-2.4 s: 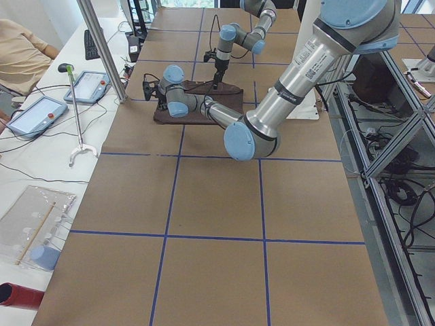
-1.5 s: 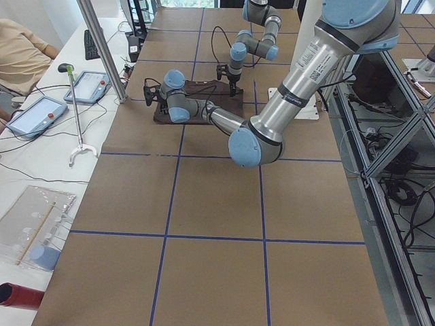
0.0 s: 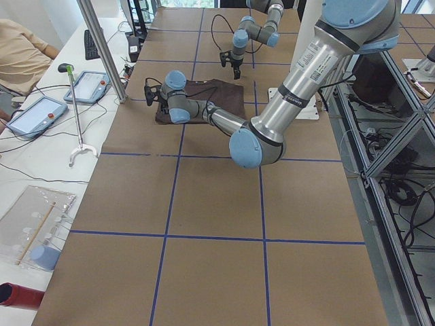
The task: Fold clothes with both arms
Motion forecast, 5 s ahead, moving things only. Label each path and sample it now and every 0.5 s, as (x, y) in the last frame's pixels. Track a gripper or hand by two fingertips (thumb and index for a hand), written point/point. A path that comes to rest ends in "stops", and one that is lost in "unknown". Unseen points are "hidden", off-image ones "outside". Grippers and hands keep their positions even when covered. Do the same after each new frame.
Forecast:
human hand on the left: outside outside outside (20, 101)/(22, 105) (22, 93)/(27, 96) (24, 91)/(29, 93) (25, 90)/(31, 92) (24, 90)/(30, 93) (22, 89)/(29, 92) (21, 84)/(28, 87) (23, 85)/(29, 88)
robot's left gripper: (161, 112)/(159, 101) (161, 108)/(160, 97) (162, 107)/(160, 96) (162, 106)/(160, 95) (162, 106)/(160, 95) (162, 106)/(160, 95) (169, 103)/(166, 92) (205, 102)/(201, 92) (233, 113)/(228, 104) (242, 120)/(237, 112) (245, 121)/(240, 114)
robot's right gripper: (235, 80)/(233, 68) (229, 81)/(229, 70) (227, 85)/(234, 80) (231, 89)/(238, 85) (233, 90)/(238, 86) (235, 88)/(236, 88) (236, 86)/(236, 86) (237, 81)/(237, 81) stops

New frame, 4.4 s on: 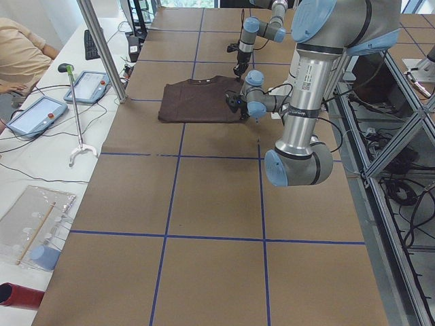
dark brown T-shirt: (203, 101) (203, 101) (203, 101) (204, 101) (205, 100) (219, 100) (220, 100) (220, 101) (220, 101) stops
human hand on the right: outside outside outside outside (33, 39)/(36, 35) (24, 32)/(25, 24) (29, 28)/(31, 20) (36, 24)/(38, 17) (38, 21)/(40, 14) (33, 20)/(36, 13) (29, 20)/(32, 13)
robot's left gripper: (240, 119)/(235, 111) (244, 121)/(239, 113) (247, 122)/(242, 116) (246, 121)/(244, 119) (248, 116)/(248, 116) (263, 101)/(263, 101) (263, 91)/(263, 90) (238, 96)/(238, 95) (223, 103)/(223, 103) (201, 114)/(200, 112) (192, 116)/(188, 103)
robot's right gripper: (238, 82)/(238, 81) (238, 82)/(238, 82) (238, 82)/(238, 82) (238, 82)/(238, 82) (238, 82)/(238, 82) (251, 75)/(252, 75) (251, 63)/(251, 63) (229, 68)/(229, 67) (217, 74)/(217, 74) (199, 84)/(201, 83) (186, 80)/(194, 76)

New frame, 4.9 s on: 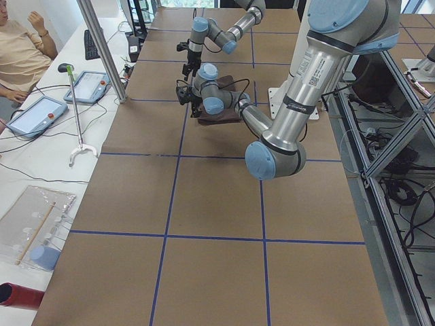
human hand on the left: (22, 91)/(29, 94) (22, 91)/(29, 94) (22, 91)/(27, 95) (24, 77)/(30, 80) (30, 45)/(36, 49) (34, 27)/(40, 32) (36, 24)/(42, 28) stops
human hand on the right: (29, 20)/(32, 12) (27, 24)/(30, 18) (27, 25)/(30, 20) (27, 27)/(30, 22) (28, 30)/(30, 24) (29, 30)/(30, 25) (32, 29)/(30, 24) stops
robot's left gripper: (191, 117)/(187, 104) (189, 126)/(189, 111) (157, 159)/(166, 143) (133, 202)/(149, 186) (125, 211)/(142, 192) (134, 221)/(148, 201) (156, 218)/(164, 195) (169, 228)/(179, 205) (170, 227)/(181, 205) (167, 224)/(178, 202) (166, 221)/(176, 201)
robot's right gripper: (186, 81)/(193, 77) (189, 72)/(195, 67) (195, 45)/(198, 39) (201, 22)/(202, 16) (206, 15)/(206, 9) (207, 11)/(208, 5) (210, 12)/(210, 6) (212, 13)/(212, 7) stops

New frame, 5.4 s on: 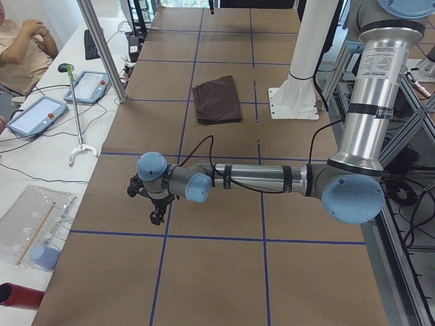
human hand on the left: (37, 22)/(43, 27) (36, 24)/(43, 27) (36, 25)/(43, 28) (34, 26)/(40, 29) (24, 26)/(30, 29) (17, 24)/(23, 27) (15, 21)/(20, 24) (19, 21)/(25, 24) stops
human hand on the right: (33, 27)/(31, 22) (30, 26)/(26, 22) (27, 25)/(22, 21) (23, 24)/(18, 21) (19, 26)/(14, 22) (16, 26)/(11, 22) (14, 24)/(9, 21) (16, 22)/(11, 18) stops
robot's left gripper: (162, 221)/(172, 200) (155, 227)/(165, 205) (152, 224)/(163, 202) (154, 208)/(166, 187) (155, 202)/(167, 181) stops

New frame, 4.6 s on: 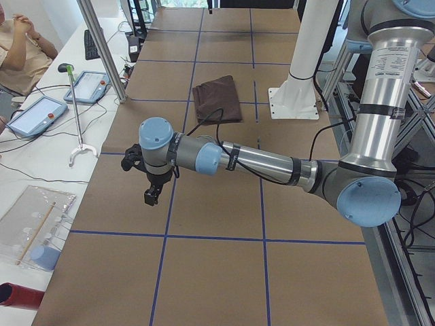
human hand on the left: (21, 19)/(29, 23) (20, 19)/(28, 22) (20, 19)/(26, 20) (23, 18)/(27, 15) (27, 22)/(32, 21) (31, 25)/(38, 26) (31, 25)/(38, 28) (27, 21)/(33, 24) (29, 23)/(36, 26) (31, 24)/(39, 28) (42, 32)/(50, 37)
human hand on the right: (18, 20)/(14, 16) (18, 19)/(14, 16) (22, 21)/(18, 17) (31, 25)/(30, 19) (31, 28)/(29, 22) (31, 30)/(28, 25) (29, 30)/(26, 26) (26, 27)/(22, 22) (27, 28)/(21, 23) (27, 29)/(20, 23) (39, 37)/(35, 32)

